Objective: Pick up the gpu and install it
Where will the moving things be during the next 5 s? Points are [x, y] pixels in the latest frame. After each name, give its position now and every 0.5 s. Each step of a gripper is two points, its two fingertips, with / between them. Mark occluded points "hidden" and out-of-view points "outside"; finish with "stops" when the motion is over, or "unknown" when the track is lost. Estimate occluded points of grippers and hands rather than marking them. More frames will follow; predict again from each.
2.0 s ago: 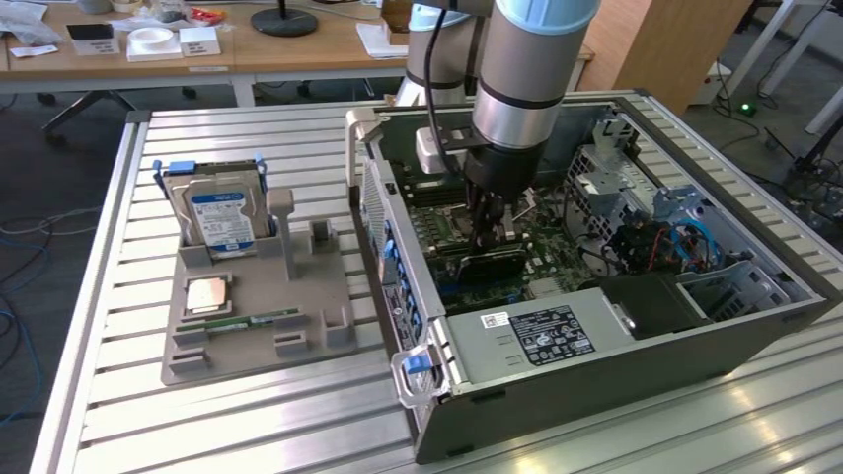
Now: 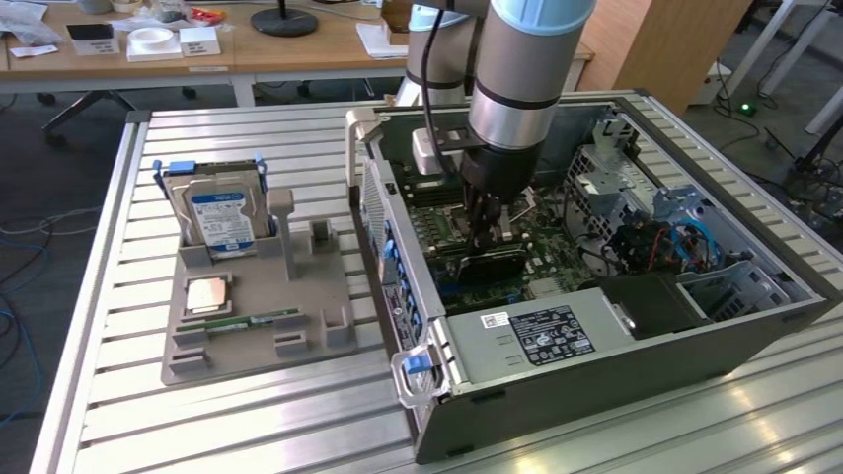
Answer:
gripper: [475, 253]/[475, 253] [475, 253]/[475, 253] [475, 253]/[475, 253] [476, 250]/[476, 250] [477, 245]/[477, 246] [479, 240]/[479, 240] [481, 233]/[481, 233] [483, 226]/[483, 227] [485, 221]/[486, 221] stops

